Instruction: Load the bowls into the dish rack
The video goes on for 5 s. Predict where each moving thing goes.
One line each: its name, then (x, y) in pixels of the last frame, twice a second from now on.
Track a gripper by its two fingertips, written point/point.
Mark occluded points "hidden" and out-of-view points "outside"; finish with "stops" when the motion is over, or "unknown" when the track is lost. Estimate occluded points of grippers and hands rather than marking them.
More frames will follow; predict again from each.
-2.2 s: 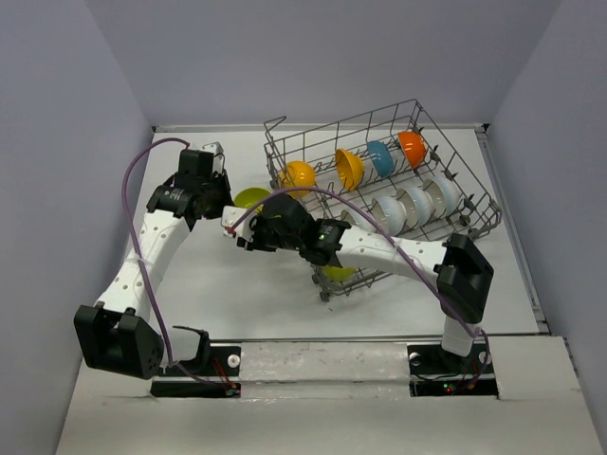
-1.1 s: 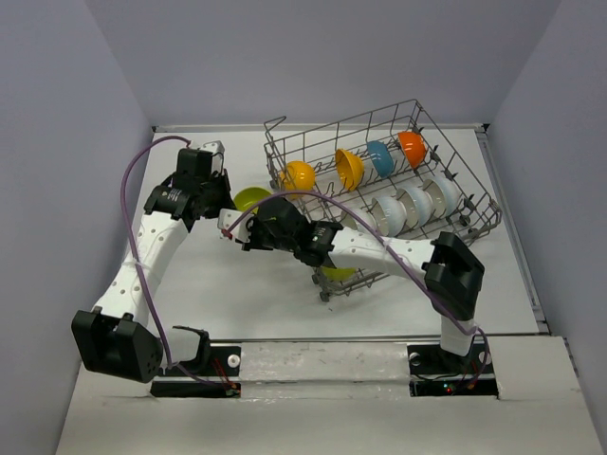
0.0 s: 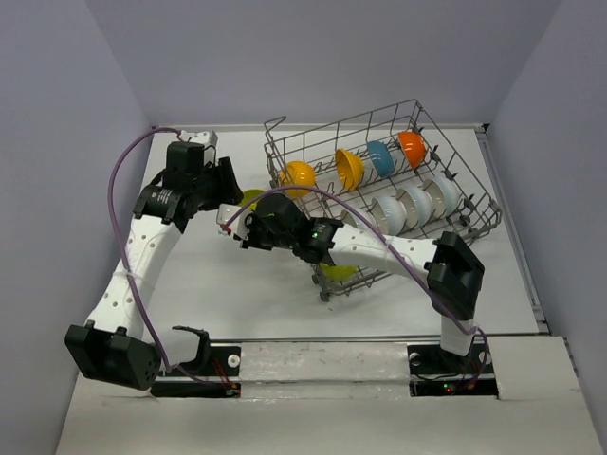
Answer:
lime green bowl: (252, 204) (258, 186) (339, 105) (359, 106) (339, 147) (332, 167) (324, 182) (318, 191) (314, 197) (314, 203) (314, 203)
robot's left gripper: (224, 198)/(243, 195) (193, 172)/(216, 162) (197, 168)/(219, 157) (200, 167)/(222, 157) (203, 167)/(224, 157) stops
robot's right gripper: (244, 231)/(244, 230) (246, 211)/(247, 210) (315, 112)/(317, 111) (349, 114)/(350, 114) (340, 143)/(340, 142) (332, 160)/(332, 160) (319, 173)/(319, 173) (311, 180)/(311, 180) (307, 189)/(307, 189) (307, 195)/(307, 195) (305, 194)/(306, 194)

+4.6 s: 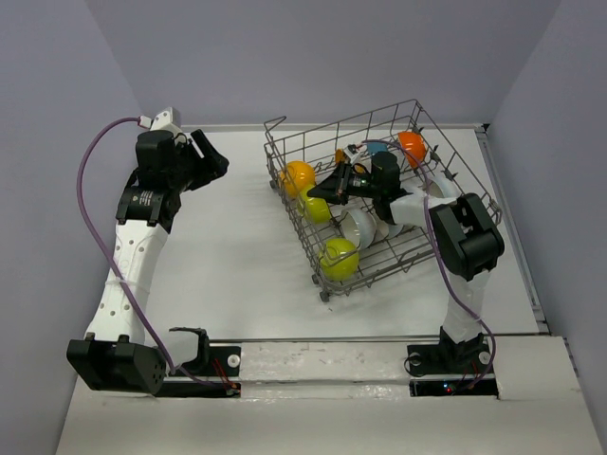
lime green bowl: (314, 204) (314, 203) (314, 202) (315, 202) (317, 202) (319, 202) (322, 203) (317, 218) stops
robot's right gripper: (307, 195)/(307, 196) (305, 193)/(305, 194) (307, 192)/(307, 193) (310, 190)/(311, 191) (314, 187)/(316, 188) (318, 183)/(321, 185) (323, 183)/(327, 185) (330, 192)/(335, 195) (329, 182)/(334, 184) (330, 165)/(340, 169) (360, 123)/(388, 127)

